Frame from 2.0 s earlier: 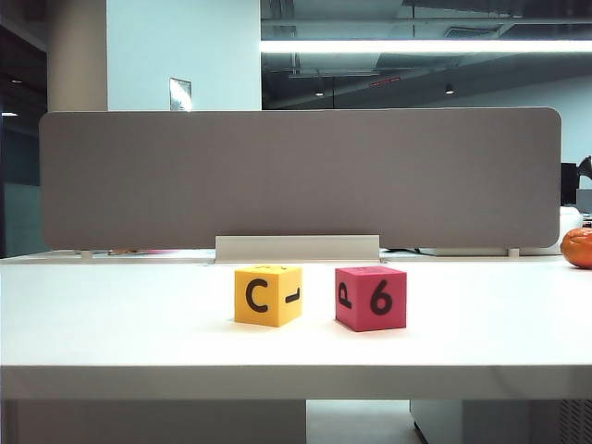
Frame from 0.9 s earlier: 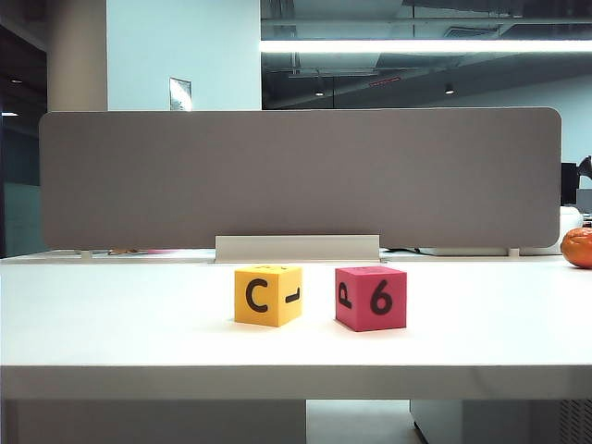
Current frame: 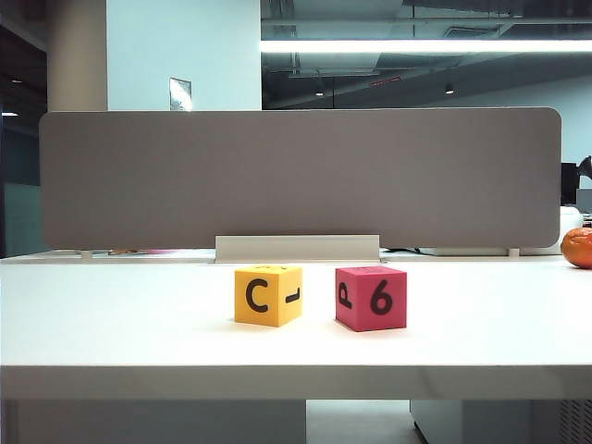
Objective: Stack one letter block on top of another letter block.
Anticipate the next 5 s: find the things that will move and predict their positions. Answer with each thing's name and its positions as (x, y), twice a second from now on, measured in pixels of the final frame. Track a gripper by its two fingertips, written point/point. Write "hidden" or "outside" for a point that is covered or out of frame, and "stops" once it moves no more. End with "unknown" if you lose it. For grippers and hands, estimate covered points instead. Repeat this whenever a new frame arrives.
robot's right gripper: outside outside outside (587, 34)/(589, 35) (481, 69)/(482, 70) (392, 129)/(394, 130) (360, 203)/(377, 203) (328, 215)/(389, 214) (336, 278)/(400, 272) (338, 282)/(402, 274) (340, 303)/(393, 295)

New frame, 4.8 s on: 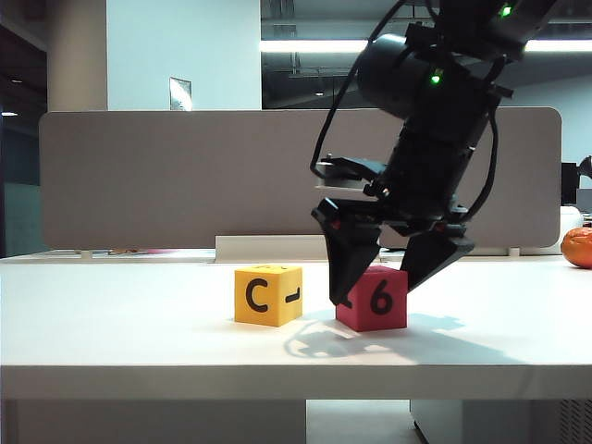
red letter block: (371, 299) (364, 294) (349, 265) (319, 219) (286, 211) (281, 224) (280, 238) (277, 238) (275, 239) stops
robot's right gripper: (339, 306)/(403, 296) (349, 297)/(378, 292) (339, 264)/(368, 261) (307, 216)/(336, 217) (272, 207)/(301, 208) (268, 227)/(298, 227) (264, 240)/(301, 239) (257, 235)/(294, 235) (253, 235)/(297, 236) (240, 231)/(303, 232) (237, 198)/(299, 202)

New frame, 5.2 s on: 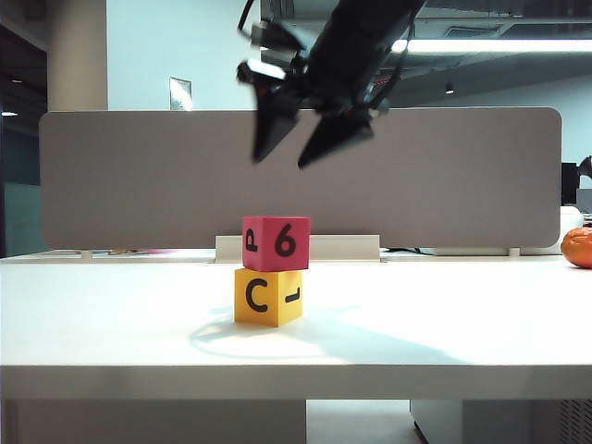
robot's right gripper: (262, 161)/(305, 164) (385, 92)/(386, 92) (478, 79)/(480, 79) (573, 19)/(575, 19) outside outside outside outside outside outside outside

